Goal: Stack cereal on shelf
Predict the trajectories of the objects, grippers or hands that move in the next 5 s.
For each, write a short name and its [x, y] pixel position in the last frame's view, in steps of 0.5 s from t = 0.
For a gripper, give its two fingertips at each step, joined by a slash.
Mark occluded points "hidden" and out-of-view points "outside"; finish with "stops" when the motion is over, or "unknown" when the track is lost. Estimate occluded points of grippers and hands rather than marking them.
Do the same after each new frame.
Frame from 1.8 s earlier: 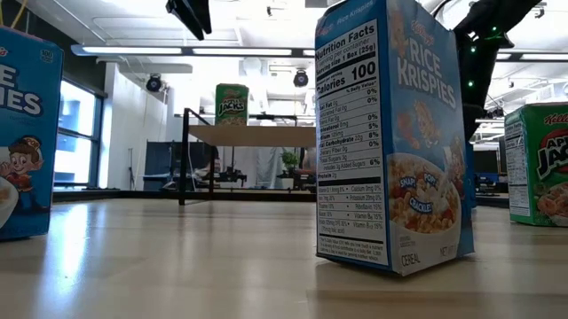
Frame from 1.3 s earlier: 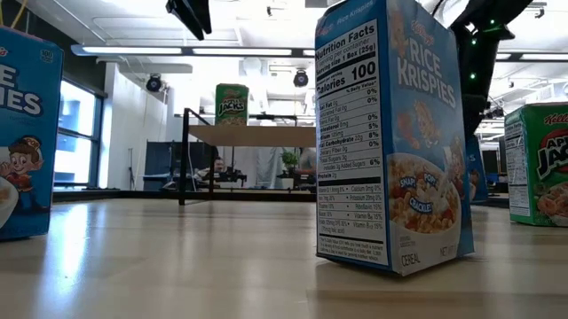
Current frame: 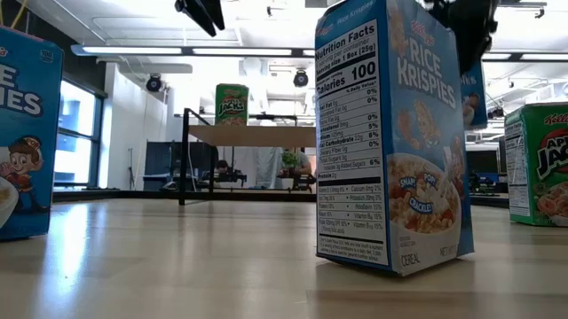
blue Rice Krispies box: [460, 91] hidden hidden [345, 28] [337, 26] [332, 22] [330, 15] [323, 6] [316, 0] [302, 2] [288, 13]
robot's left gripper: [214, 36]/[222, 31] [220, 34]/[228, 28] [228, 27]/[234, 16] [236, 11]/outside outside outside outside [267, 4]/outside outside outside outside
robot's right gripper: [460, 73]/[462, 78] [443, 29]/[447, 37] [394, 12]/[398, 22] [359, 14]/[361, 24] [345, 13]/[343, 23] [340, 4]/[336, 14] outside/[335, 5] outside outside outside outside/[314, 1]

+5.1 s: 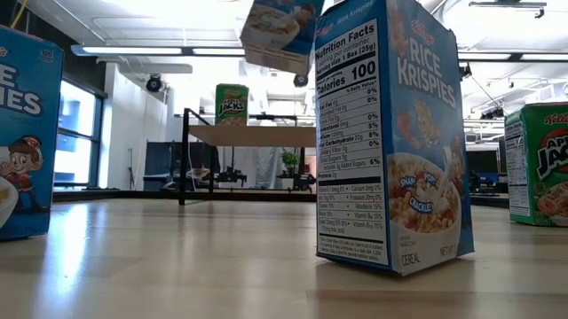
blue Rice Krispies box: [286, 16] [280, 9] [272, 1] [270, 0] [271, 0] [271, 0] [273, 0] [291, 6] [308, 29] [306, 55] [304, 79]
robot's left gripper: outside outside outside outside outside outside outside outside [301, 11]/outside [291, 32]/[295, 24] [290, 62]/[294, 56]

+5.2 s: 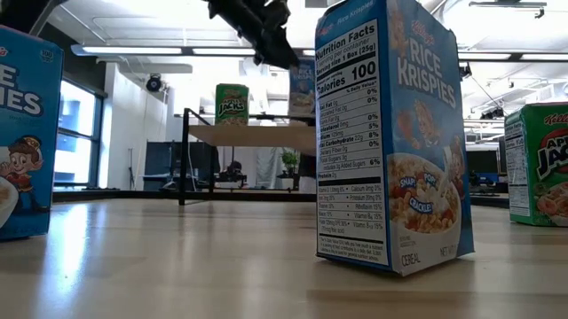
blue Rice Krispies box: [306, 89] [298, 94] [295, 96] [294, 101] [296, 103] stops
robot's left gripper: [294, 68]/[298, 63] [287, 75]/[291, 71] [285, 76]/[287, 72] [285, 83]/[286, 79] [287, 88]/[289, 84] [287, 88]/[290, 84] [285, 91]/[288, 86] [285, 92]/[288, 87] [282, 93]/[286, 87] [265, 49]/[268, 42] [208, 18]/[213, 9]
robot's right gripper: outside outside outside/[422, 0] outside/[419, 0] outside stops

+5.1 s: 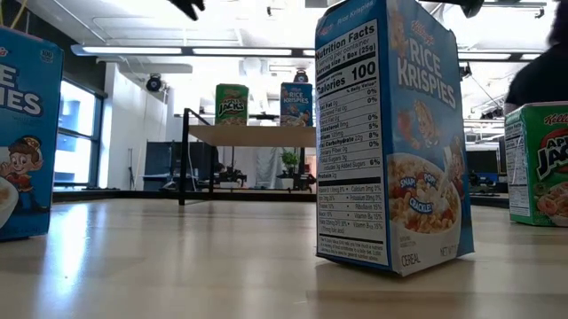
red Froot Loops box: hidden hidden hidden hidden hidden hidden hidden hidden [44, 144] [108, 108] [166, 91]
robot's left gripper: [197, 21]/[203, 12] [171, 29]/[190, 18] [141, 51]/[170, 46] [74, 60]/[116, 63] [7, 67]/[66, 78] outside/[62, 103] outside/[53, 125] [1, 130]/[51, 135] [24, 122]/[54, 125] [100, 85]/[114, 81] [165, 75]/[169, 68]

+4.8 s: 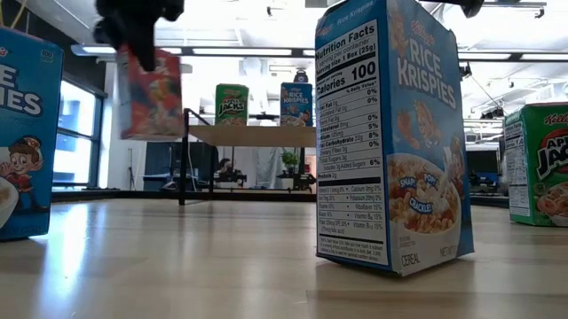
red Froot Loops box: [151, 94] [190, 87] [211, 85] [217, 107] [217, 108] [219, 100] [222, 92] [224, 86] [224, 84] [234, 74] [253, 58]
robot's left gripper: [143, 77]/[150, 71] [184, 73]/[183, 66] [207, 69]/[203, 64] [213, 93]/[210, 89] [211, 92]/[209, 86] [217, 77]/[217, 66] [216, 70]/[215, 58] [215, 69]/[212, 56] [218, 67]/[211, 56] [230, 59]/[222, 49] [246, 44]/[238, 32]
robot's right gripper: outside outside outside outside outside outside outside outside outside outside/[273, 23] outside/[269, 23]

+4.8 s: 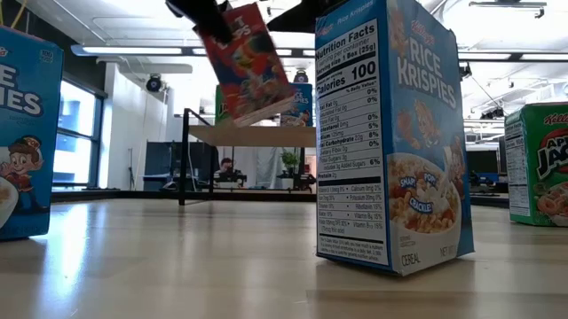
red Froot Loops box: [244, 66] [267, 47] [272, 44] [272, 43] [272, 42] [272, 42] [301, 37] [352, 34] hidden hidden hidden
robot's left gripper: [237, 52]/[229, 41] [255, 35]/[249, 23] [258, 32]/[253, 19] [258, 32]/[254, 18] [260, 31]/[257, 16] [267, 34]/[265, 10] [263, 19]/outside outside outside outside outside
robot's right gripper: outside/[270, 25] outside/[270, 27] [263, 1]/[268, 22] [263, 1]/[268, 21] [263, 1]/[268, 21] [263, 2]/[269, 22] [287, 1]/[292, 20] outside/[333, 8] outside outside/[386, 2] [387, 10]/[384, 20]

